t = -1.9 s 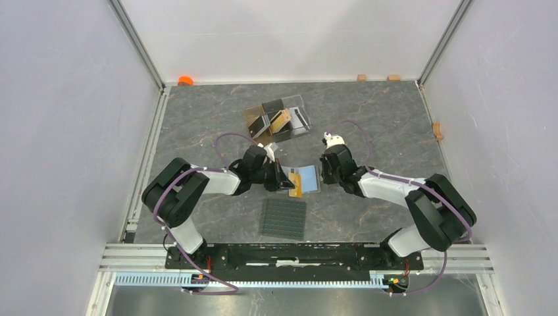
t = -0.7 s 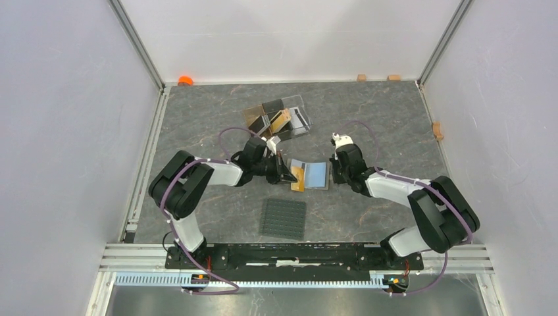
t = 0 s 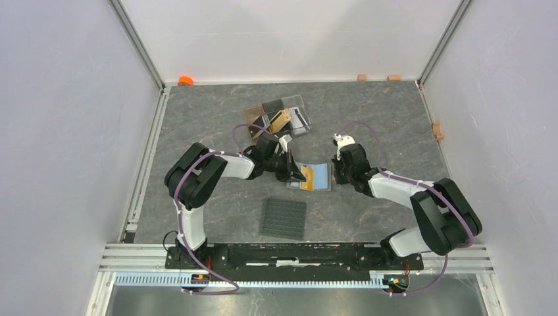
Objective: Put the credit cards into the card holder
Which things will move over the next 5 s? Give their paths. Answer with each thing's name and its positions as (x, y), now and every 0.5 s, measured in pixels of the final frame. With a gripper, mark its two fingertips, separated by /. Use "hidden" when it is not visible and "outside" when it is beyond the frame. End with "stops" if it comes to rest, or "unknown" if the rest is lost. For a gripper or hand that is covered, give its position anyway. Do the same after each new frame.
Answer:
robot's right gripper: (337, 174)/(337, 174) (337, 174)/(337, 174) (336, 174)/(336, 174) (336, 174)/(336, 174) (335, 173)/(335, 173) (336, 173)/(336, 173) (340, 177)/(350, 176) (333, 184)/(345, 184) (336, 180)/(337, 180) stops

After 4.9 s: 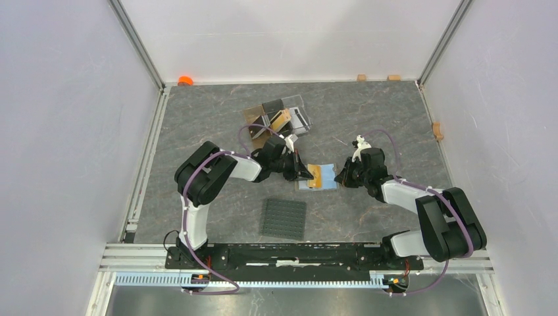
gold credit card: (315, 176) (315, 176) (318, 176) (319, 176) (321, 176) (323, 176) (324, 176) (326, 176) stops
robot's left gripper: (312, 177)/(312, 177) (312, 178)/(312, 178) (316, 179)/(316, 179) (316, 179)/(321, 177) (310, 178)/(317, 176) (317, 177)/(324, 175) (311, 178)/(322, 177) (300, 179)/(309, 178) (310, 173)/(320, 172) (313, 170)/(324, 170) (324, 177)/(335, 177)

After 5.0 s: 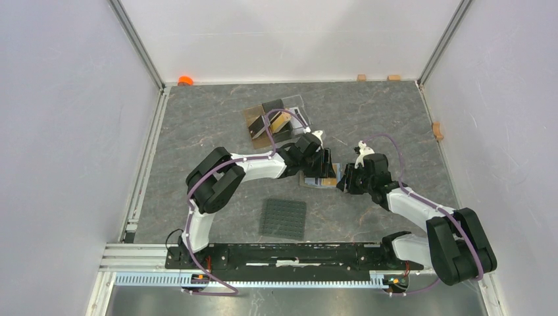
gold credit card: (329, 175) (329, 175) (329, 175) (329, 175) (328, 174) (326, 172) (322, 170) (321, 169) (320, 169) (317, 169) (313, 168)
robot's left gripper: (324, 176)/(335, 176) (321, 178)/(333, 178) (325, 178)/(336, 178) (325, 177)/(336, 177) (293, 165)/(308, 163) (292, 175)/(305, 173) (293, 174)/(303, 173) (294, 173)/(302, 172) stops
robot's right gripper: (337, 185)/(343, 185) (337, 185)/(343, 185) (337, 184)/(343, 184) (338, 186)/(345, 186) (337, 184)/(343, 184) (335, 179)/(340, 179) (333, 173)/(338, 173) (331, 175)/(336, 175) (330, 176)/(333, 176) (327, 172)/(327, 172) (313, 171)/(313, 171)

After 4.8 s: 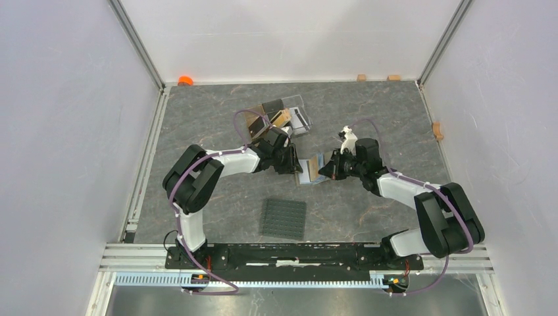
robot's left gripper: (297, 172)/(302, 171) (293, 171)/(301, 170) (284, 168)/(295, 166) (262, 142)/(279, 139) (259, 123)/(276, 119) (257, 127)/(272, 124) (258, 126)/(272, 124) (262, 124)/(274, 122) (265, 122)/(270, 121) (260, 119)/(260, 119) (249, 123)/(249, 123)
robot's right gripper: (319, 171)/(319, 171) (314, 173)/(314, 173) (329, 167)/(332, 166) (329, 153)/(342, 150) (325, 156)/(341, 152) (325, 159)/(341, 154) (325, 161)/(341, 156) (325, 161)/(341, 156) (324, 161)/(340, 156) (323, 162)/(339, 157) (320, 164)/(335, 157)

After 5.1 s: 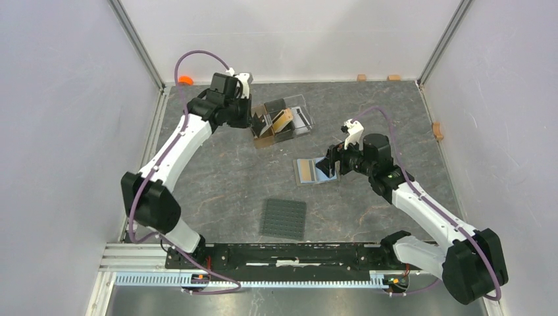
black credit card: (257, 124) (295, 172) (306, 169) (318, 173) (322, 177) (321, 177) (319, 173) (317, 169) (316, 168) (315, 170) (320, 171)
robot's left gripper: (254, 124)/(254, 124) (288, 166)/(288, 166) (291, 169)/(295, 173) (290, 167)/(300, 166) (289, 173)/(300, 171) (293, 170)/(301, 169) stops
robot's right gripper: (316, 164)/(331, 156) (300, 174)/(305, 163) (302, 173)/(302, 173) (321, 175)/(321, 175) (323, 173)/(323, 173) (322, 174)/(322, 174) (320, 170)/(320, 170) (318, 166)/(318, 166) (316, 168)/(316, 168) (315, 168)/(318, 168) (320, 167)/(331, 167)

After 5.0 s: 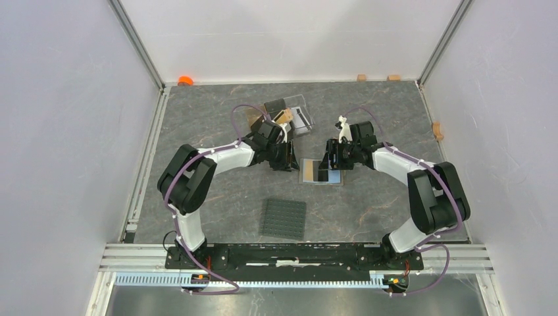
robot's left gripper: (292, 170)/(299, 169) (297, 172)/(298, 172) (299, 172)/(300, 172) (301, 174)/(301, 174) (301, 174)/(301, 174) (302, 173)/(302, 173) (282, 157)/(295, 156) (258, 120)/(276, 116) (258, 126)/(276, 123) (262, 125)/(279, 121) (266, 124)/(278, 121)
robot's right gripper: (320, 168)/(331, 168) (317, 173)/(326, 173) (311, 175)/(319, 175) (313, 170)/(322, 170) (314, 171)/(324, 170) (311, 168)/(319, 167) (319, 152)/(330, 150) (325, 157)/(337, 154) stops

